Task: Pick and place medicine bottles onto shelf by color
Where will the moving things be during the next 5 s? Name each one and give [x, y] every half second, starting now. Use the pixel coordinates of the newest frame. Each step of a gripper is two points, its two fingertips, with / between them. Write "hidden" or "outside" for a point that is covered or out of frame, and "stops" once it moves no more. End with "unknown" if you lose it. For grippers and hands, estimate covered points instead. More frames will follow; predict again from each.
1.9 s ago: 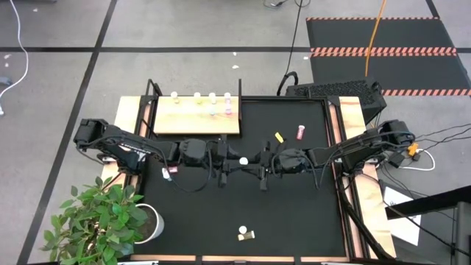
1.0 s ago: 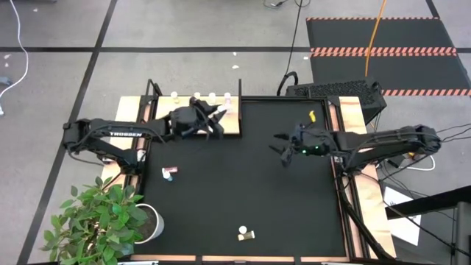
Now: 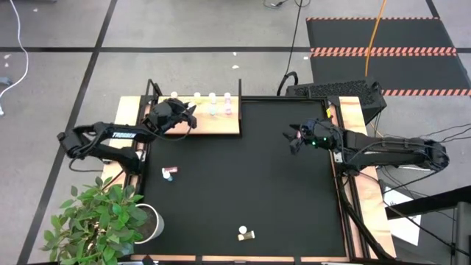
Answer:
left gripper: [191, 102]/[197, 106] [194, 100]/[199, 105] [197, 99]/[202, 103] [196, 99]/[202, 103] [196, 99]/[202, 103] [196, 100]/[202, 103] [197, 101]/[203, 105] [197, 102]/[203, 107] [195, 102]/[202, 106] [194, 102]/[203, 107] [188, 85]/[200, 91]
right gripper: [289, 125]/[283, 133] [290, 119]/[283, 127] [291, 113]/[284, 121] stops

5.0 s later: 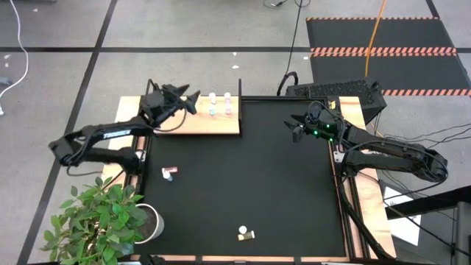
left gripper: [188, 85]/[200, 91] [197, 82]/[205, 88] [211, 114]/[218, 120] [199, 141]/[200, 150] [184, 172]/[183, 182] [183, 182]/[178, 193] [184, 201]/[173, 211] [182, 209]/[170, 218] [184, 182]/[178, 195] [181, 169]/[177, 183] [180, 165]/[174, 179]
right gripper: [291, 115]/[284, 121] [281, 121]/[277, 127] [274, 139]/[273, 146] [269, 157]/[268, 163] [243, 172]/[243, 180] [245, 200]/[248, 209] [258, 230]/[262, 238] [261, 237]/[266, 246] [247, 201]/[249, 212] [220, 175]/[222, 188] [202, 169]/[204, 183]

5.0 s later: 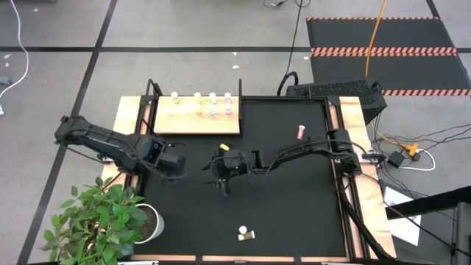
red medicine bottle: [300, 132] [300, 132] [300, 132] [300, 132] hidden hidden hidden hidden [276, 129] [263, 146] [254, 157]
left gripper: [180, 165]/[174, 179] [177, 164]/[172, 177] [179, 163]/[174, 177] [181, 154]/[179, 168] [182, 132]/[184, 144] [179, 99]/[184, 108] [179, 96]/[186, 105] [179, 93]/[188, 101] [192, 94]/[200, 103] [208, 99]/[214, 107] [213, 103]/[217, 111]
right gripper: [202, 169]/[204, 183] [191, 172]/[195, 186] [182, 171]/[185, 184] [221, 143]/[221, 156] [269, 133]/[267, 144] [293, 130]/[290, 141] [296, 127]/[292, 138] [297, 127]/[294, 137] [287, 128]/[284, 135] [275, 133]/[272, 139] [262, 146]/[259, 154]

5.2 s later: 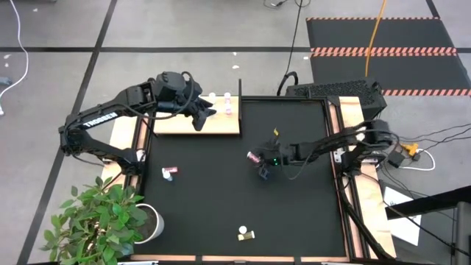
red medicine bottle: [254, 157] [252, 157] [244, 145] [248, 134] [252, 124] [254, 118] [254, 114] [231, 96] [192, 70] [181, 91] [175, 104]
left gripper: [213, 104]/[216, 112] [211, 105]/[216, 113] [221, 107]/[222, 116] [233, 108]/[234, 120] [246, 109]/[246, 124] [254, 111]/[254, 123] [255, 108]/[255, 117] [232, 90]/[234, 97] [192, 64]/[199, 69] [179, 86]/[186, 89] [172, 98]/[180, 101]
right gripper: [255, 152]/[252, 162] [256, 153]/[253, 162] [246, 143]/[245, 151] [250, 133]/[249, 141] [254, 123]/[252, 131] [256, 118]/[253, 125] [257, 114]/[252, 120] [255, 107]/[250, 116] [253, 100]/[248, 113] stops

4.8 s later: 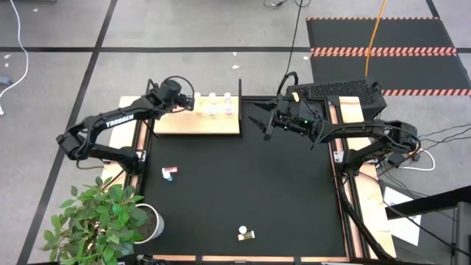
left gripper: [174, 98]/[183, 101] [169, 99]/[177, 102] [169, 99]/[177, 102] [169, 99]/[177, 103] [168, 99]/[177, 103] [164, 96]/[177, 100] [165, 87]/[180, 93] [173, 71]/[186, 81] [180, 81]/[193, 92] [181, 84]/[194, 95] [183, 86]/[195, 98]
right gripper: [254, 103]/[248, 116] [253, 103]/[248, 116] [253, 102]/[249, 116] [254, 101]/[250, 115] [254, 102]/[250, 115] [254, 106]/[251, 120] [250, 121]/[248, 134] [241, 149]/[240, 160] [229, 142]/[227, 154] [233, 135]/[230, 146] [234, 132]/[231, 144]

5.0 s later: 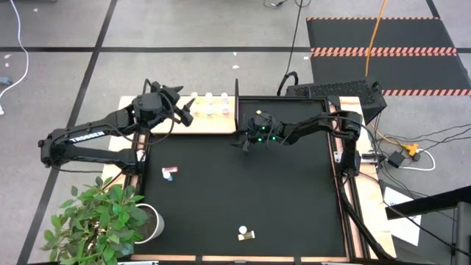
white-capped dark bottle: [243, 230] [243, 230] [243, 230] [243, 230] [243, 230] [243, 230] [237, 232] [235, 233] [235, 233] [235, 233] [233, 227]
gold medicine bottle: [247, 236] [247, 236] [247, 236] [247, 236] [247, 236] [247, 236] [247, 239] [247, 239] [246, 240] [246, 242] [249, 246]
left gripper: [183, 86]/[195, 98] [188, 111]/[196, 123] [193, 135]/[196, 147] [200, 159]/[198, 172] [212, 179]/[207, 195] [215, 197]/[205, 214] stops
right gripper: [234, 132]/[231, 144] [245, 143]/[242, 154] [255, 153]/[252, 164] [262, 166]/[260, 177] [256, 191]/[257, 202] [250, 211]/[258, 226] [241, 218]/[250, 231] [236, 222]/[246, 234] [233, 225]/[243, 235] [229, 227]/[239, 236] [229, 223]/[237, 232]

